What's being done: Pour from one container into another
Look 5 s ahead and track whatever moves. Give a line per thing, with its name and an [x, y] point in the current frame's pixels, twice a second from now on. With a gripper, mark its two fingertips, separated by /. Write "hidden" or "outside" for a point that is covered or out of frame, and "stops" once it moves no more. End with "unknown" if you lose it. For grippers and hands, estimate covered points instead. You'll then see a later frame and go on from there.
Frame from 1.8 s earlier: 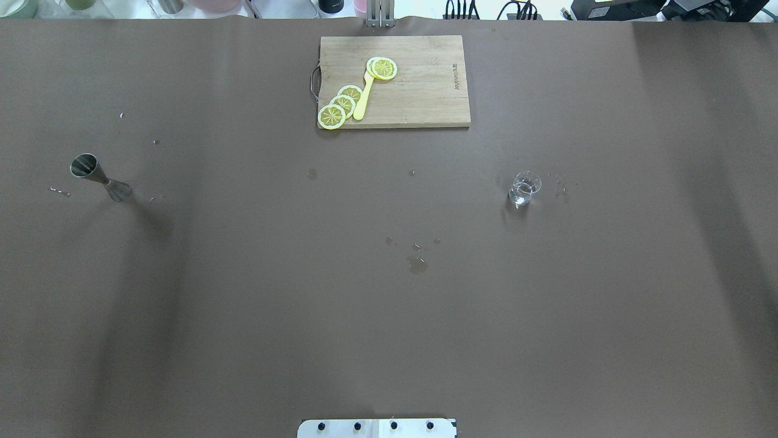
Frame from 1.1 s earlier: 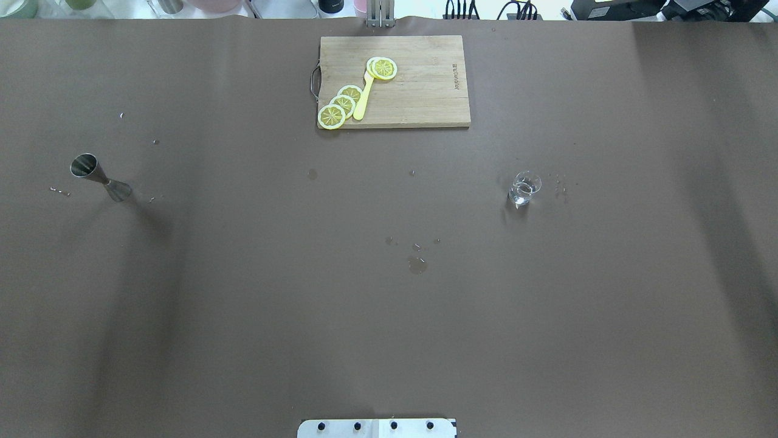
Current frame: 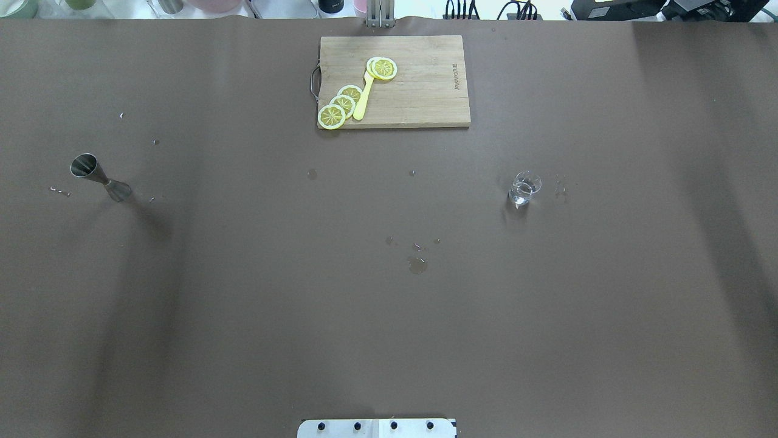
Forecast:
robot's right gripper: outside outside outside outside outside outside outside [707, 102]/[739, 80] [664, 123]/[691, 95] [628, 141]/[648, 107] [614, 159]/[626, 121]

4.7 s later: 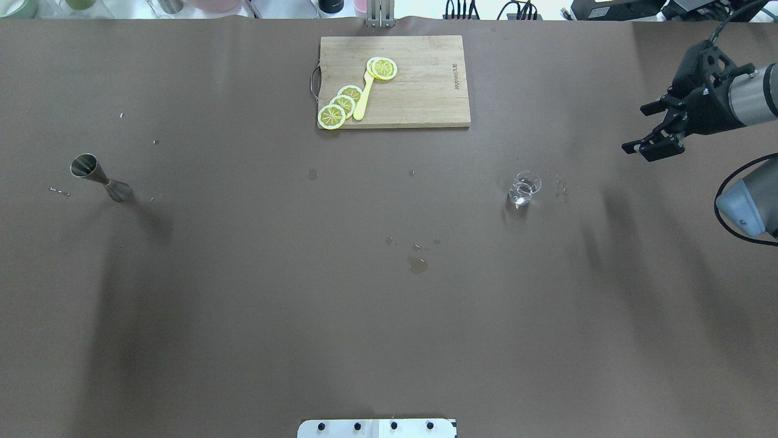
robot's left gripper: outside outside outside/[20, 164] outside/[25, 169] outside/[47, 178] outside/[38, 174] [13, 217]/[63, 224] [35, 229]/[84, 233] [62, 214]/[106, 213] [85, 185]/[127, 181] [82, 176]/[120, 171]
robot's right gripper: [622, 149]/[639, 113] [610, 166]/[619, 126] [596, 176]/[599, 136] [580, 173]/[579, 131] [553, 189]/[547, 148] [547, 204]/[539, 164] [541, 203]/[533, 163] [536, 207]/[527, 168] [530, 216]/[520, 177] [528, 218]/[519, 180] [526, 218]/[517, 184]

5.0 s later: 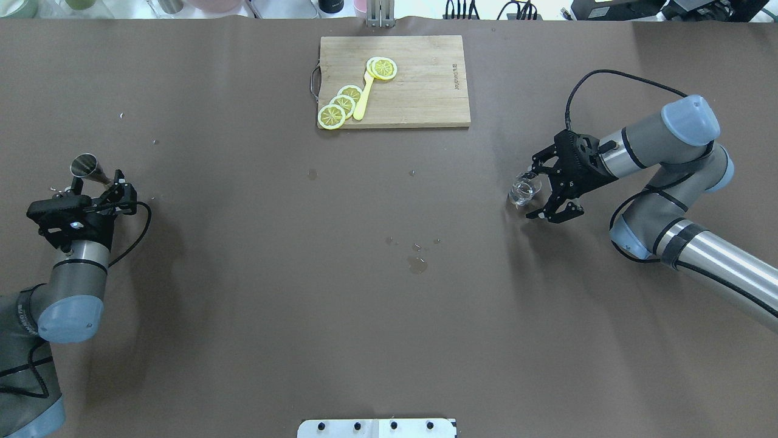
steel jigger: [101, 178] [101, 178] [100, 170] [136, 149] [203, 114] [276, 74] [329, 65] [351, 83] [358, 92] [364, 101] [378, 119]
small clear glass cup: [524, 190] [525, 196] [526, 195] [531, 179] [539, 159] [545, 146] [550, 136] [553, 129] [556, 124] [559, 119] [546, 121]
robot's left gripper: [82, 177]/[121, 172] [85, 171]/[117, 165] [99, 165]/[111, 162] [129, 143]/[140, 141] [202, 104]/[214, 104] [286, 60]/[297, 62] [329, 53]/[340, 57] [350, 87]/[361, 90] [352, 95]/[362, 98] [362, 102]/[373, 106] [379, 118]/[390, 123]
robot's right gripper: [526, 218]/[517, 183] [522, 214]/[516, 191] [522, 210]/[517, 190] [526, 198]/[522, 177] [528, 171]/[525, 149] [531, 160]/[527, 137] [543, 155]/[539, 131] [542, 151]/[540, 126] [552, 148]/[551, 122] [549, 144]/[549, 117] [541, 147]/[544, 120]

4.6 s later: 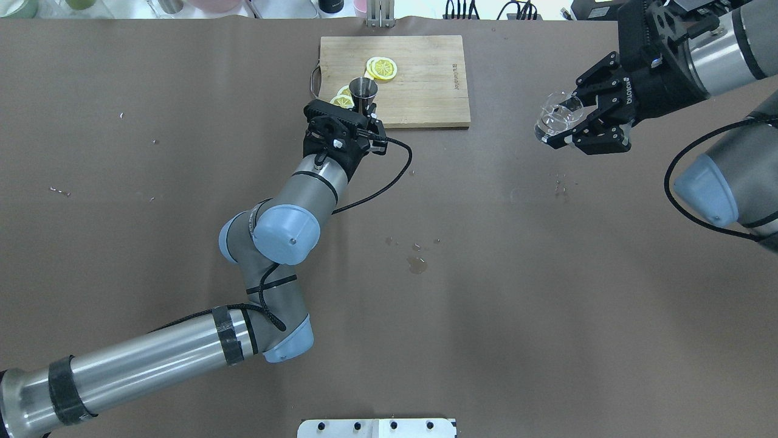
steel jigger: [365, 102] [379, 121] [394, 140] [408, 159] [413, 183] [410, 188] stops
small clear glass cup: [559, 118] [544, 122] [530, 125] [515, 129] [512, 129] [503, 134] [491, 140] [477, 147] [463, 154] [455, 157] [448, 159]
robot's left gripper: [364, 103]/[374, 106] [381, 120]/[391, 125] [397, 141]/[408, 145] [408, 158]/[418, 163] [413, 181]/[423, 186] stops
robot's right gripper: [548, 144]/[548, 117] [540, 148]/[543, 120] [528, 158]/[531, 129] [508, 159]/[511, 130] [507, 160]/[509, 132] [507, 163]/[507, 135] [489, 181]/[489, 153] [484, 186]/[483, 158] [473, 184]/[472, 156] [465, 192]/[463, 164] [461, 191]/[458, 164]

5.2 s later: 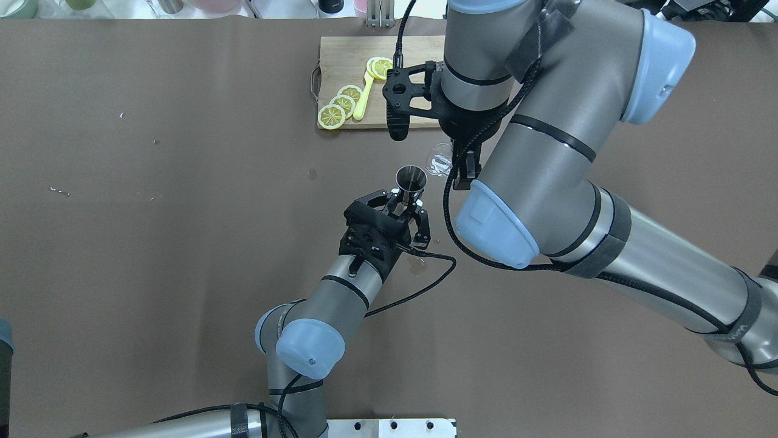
steel jigger: [410, 189] [410, 189] [410, 189] hidden hidden [410, 189] [410, 189] [410, 189] [410, 189] [400, 189] [350, 179]
small clear glass cup: [445, 159] hidden hidden hidden hidden [427, 164] [456, 162] [502, 148] [546, 140] [573, 136] [605, 143]
robot's left gripper: [411, 184]/[422, 189] [411, 184]/[422, 189] [411, 184]/[422, 189] [412, 184]/[422, 189] [412, 184]/[422, 189] [411, 184]/[422, 189] [412, 184]/[422, 189] [411, 184]/[422, 189] [411, 184]/[422, 189] [410, 184]/[421, 189] [362, 179]/[372, 185]
robot's right gripper: [457, 189]/[455, 162] [457, 189]/[453, 163] [460, 192]/[456, 166] [454, 195]/[449, 170] [457, 194]/[452, 169] [450, 195]/[444, 169] [467, 192]/[460, 166] [510, 174]/[503, 146] [552, 166]/[543, 139] [570, 158]/[562, 132] [598, 164]/[590, 139]

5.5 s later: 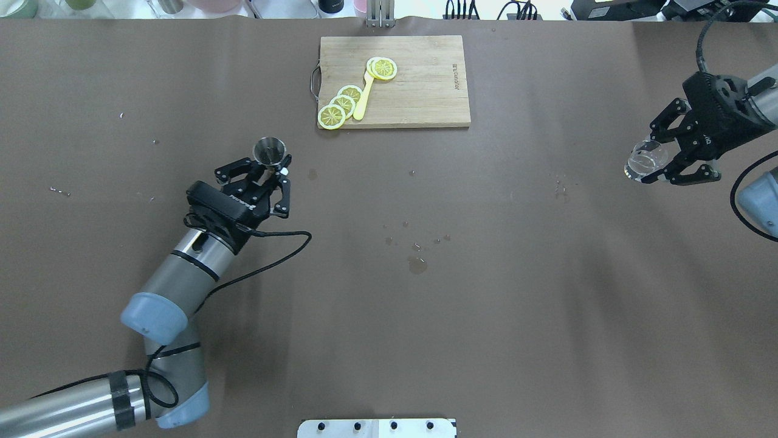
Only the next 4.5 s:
steel jigger: [276, 162] [196, 152] [131, 145] [93, 144] [65, 156] [57, 174] [53, 175] [47, 183] [43, 191] [55, 204]
small clear glass cup: [646, 161] [644, 172] [632, 180] [600, 184] [581, 196] [573, 208] [567, 223] [568, 226] stops
robot's left gripper: [281, 151]/[292, 157] [195, 146]/[205, 152] [137, 129]/[148, 135] [100, 132]/[111, 138] [76, 145]/[87, 148] [64, 165]/[76, 166] [59, 166]/[71, 166] [57, 169]/[68, 168] [51, 179]/[62, 177] [60, 191]/[71, 189]
robot's right gripper: [641, 181]/[632, 157] [646, 190]/[637, 167] [629, 200]/[619, 177] [593, 201]/[584, 179] [576, 213]/[568, 191] [567, 225]/[560, 203] [564, 238]/[556, 216] [566, 242]/[557, 221] [567, 244]/[558, 222] [573, 251]/[559, 214]

